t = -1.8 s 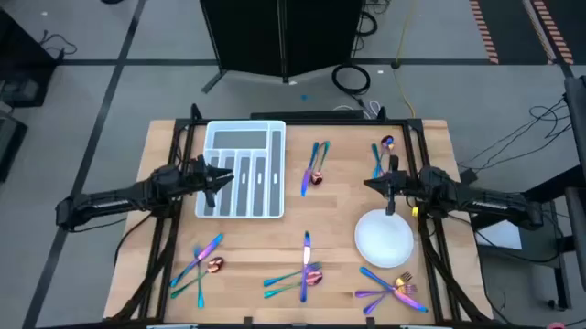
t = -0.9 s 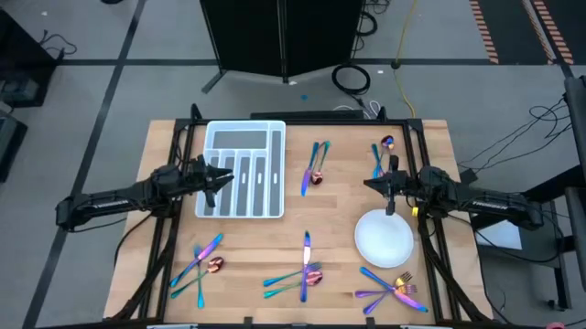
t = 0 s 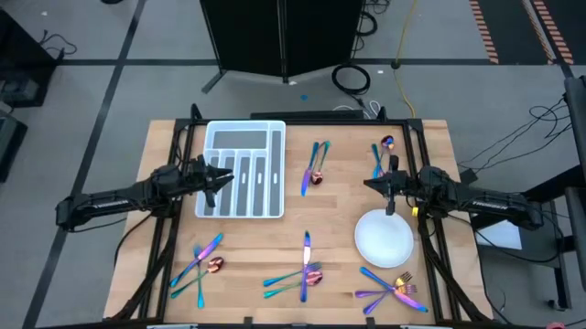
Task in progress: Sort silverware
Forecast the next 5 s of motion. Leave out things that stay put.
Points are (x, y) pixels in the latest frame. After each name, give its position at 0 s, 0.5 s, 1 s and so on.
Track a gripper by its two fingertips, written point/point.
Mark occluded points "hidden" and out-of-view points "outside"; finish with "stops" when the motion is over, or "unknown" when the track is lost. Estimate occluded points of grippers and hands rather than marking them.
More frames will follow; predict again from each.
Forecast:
robot's left gripper: (233, 171)/(234, 177) (233, 171)/(234, 177) (233, 171)/(234, 177) (232, 169)/(234, 174) (230, 164)/(231, 170) (240, 158)/(241, 165) (262, 171)/(262, 178) (271, 174)/(271, 182) (273, 180)/(273, 187) (276, 194)/(276, 202) (263, 202)/(262, 210)
robot's right gripper: (363, 183)/(363, 183) (363, 183)/(363, 183) (363, 183)/(363, 183) (366, 175)/(366, 175) (371, 163)/(371, 163) (366, 154)/(368, 150) (350, 186)/(351, 181) (343, 217)/(344, 213) (335, 211)/(335, 205) (338, 241)/(337, 234) (333, 258)/(335, 253)

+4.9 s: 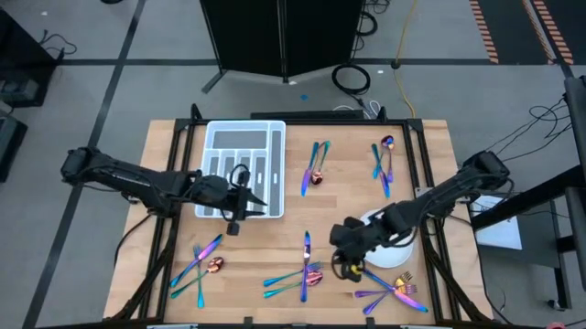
iridescent fork with teal handle: (318, 161) (318, 161) (318, 161) (318, 161) (318, 161) (318, 161) (318, 161) (317, 159) (313, 154) (310, 150) (298, 149)
iridescent spoon with teal handle: (320, 166) (320, 166) (320, 166) (320, 166) (320, 166) (320, 166) (320, 166) (322, 166) (327, 167) (331, 167) (334, 167)
robot's left gripper: (267, 205)/(265, 213) (257, 200)/(256, 208) (246, 188)/(246, 196) (246, 181)/(247, 189) (246, 176)/(247, 184) stops
robot's right gripper: (334, 262)/(335, 257) (339, 203)/(343, 199) (369, 164)/(374, 162) (366, 147)/(371, 147) (322, 141)/(326, 141) (309, 160)/(314, 159) (313, 154)/(318, 153) (315, 157)/(320, 156) (316, 159)/(318, 158) (315, 150)/(315, 150) (293, 140)/(293, 140)

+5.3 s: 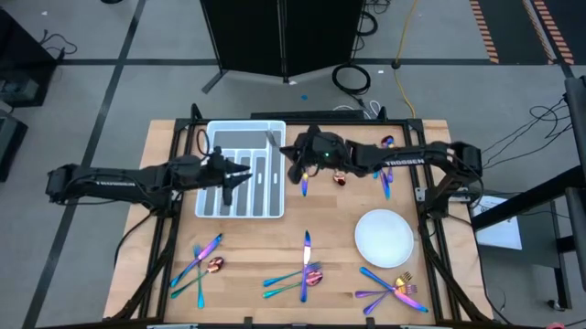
iridescent fork with teal handle: (281, 152) (278, 149) (281, 150) (269, 152) (257, 167) (260, 160) (274, 147) (275, 140) (272, 139) (269, 137) (268, 135)
robot's left gripper: (251, 168)/(252, 174) (248, 169)/(250, 175) (239, 163)/(242, 169) (237, 163)/(240, 169) (223, 163)/(226, 169) (230, 157)/(233, 162) (240, 154)/(242, 160) (232, 128)/(235, 130) (246, 141)/(247, 140) stops
robot's right gripper: (280, 149)/(280, 149) (277, 147)/(277, 147) (280, 144)/(280, 144) (266, 150)/(266, 150) (252, 166)/(252, 166) (261, 155)/(261, 155) (272, 140)/(272, 140) (271, 138)/(271, 138) (266, 140)/(266, 140) (263, 138)/(263, 138) (262, 137)/(262, 137)

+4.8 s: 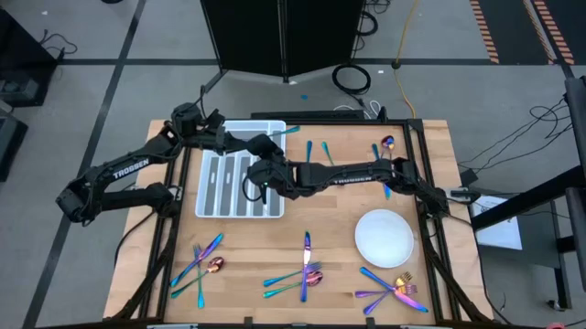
iridescent fork with teal handle: (268, 136) (267, 132) (267, 128) (259, 126) (267, 151) (272, 158) (274, 159) (274, 159) (270, 160) (256, 158) (242, 157)
robot's left gripper: (249, 146)/(249, 145) (250, 142)/(250, 142) (249, 139)/(249, 139) (241, 128)/(241, 128) (246, 149)/(246, 149) (254, 153)/(254, 153) (255, 154)/(255, 154) (255, 154)/(255, 154) (253, 149)/(254, 153) (222, 137)/(226, 143) (214, 141)/(215, 147)
robot's right gripper: (264, 136)/(264, 136) (262, 137)/(262, 137) (254, 149)/(252, 147) (269, 156)/(267, 144) (281, 139)/(283, 131) (274, 161)/(276, 153) (273, 164)/(275, 156) (272, 165)/(273, 161) (275, 162)/(275, 162) (267, 148)/(267, 148) (238, 158)/(238, 158)

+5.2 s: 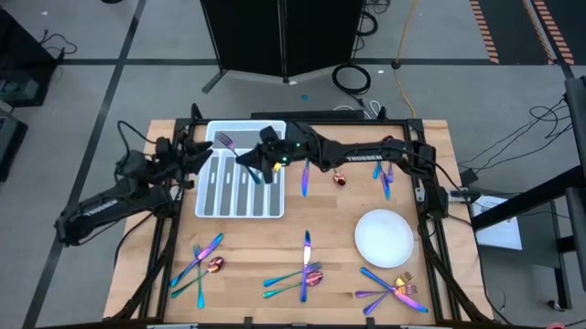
iridescent fork with teal handle: (237, 156) (238, 157) (239, 158) (239, 160) (247, 165) (249, 164) (249, 163) (250, 162) (252, 160) (255, 173) (258, 182)
robot's left gripper: (213, 143)/(214, 151) (226, 139)/(226, 147) (230, 140)/(230, 141) (231, 140)/(231, 140) (245, 143)/(245, 143) (246, 142)/(246, 142) (247, 142)/(247, 142) (246, 140)/(247, 144) (224, 139)/(227, 146) (229, 155)/(231, 163) (227, 151)/(228, 160)
robot's right gripper: (236, 159)/(236, 159) (235, 164)/(235, 164) (236, 162)/(236, 162) (237, 166)/(237, 163) (242, 165)/(242, 155) (245, 163)/(245, 158) (245, 160)/(245, 158) (245, 158)/(245, 158) (249, 148)/(249, 148) (250, 170)/(250, 170) (256, 176)/(256, 176)

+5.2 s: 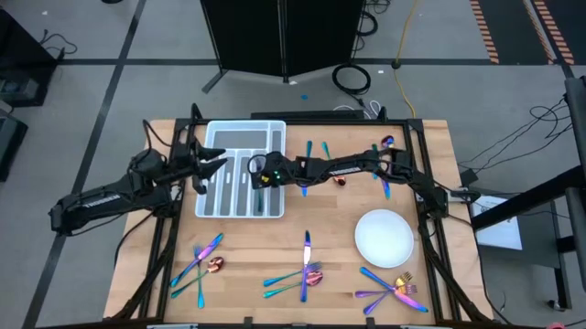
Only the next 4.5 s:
robot's left gripper: (226, 151)/(228, 159) (226, 151)/(228, 159) (226, 151)/(228, 159) (227, 152)/(228, 160) (229, 152)/(230, 161) (233, 153)/(235, 162) (240, 155)/(242, 163) (244, 157)/(246, 165) stops
robot's right gripper: (256, 179)/(256, 179) (255, 177)/(258, 176) (255, 175)/(259, 174) (257, 167)/(261, 165) (286, 164)/(290, 161) (323, 162)/(326, 159) (361, 152)/(366, 151) (386, 152)/(391, 151) (389, 157)/(394, 156) (390, 159)/(392, 158)

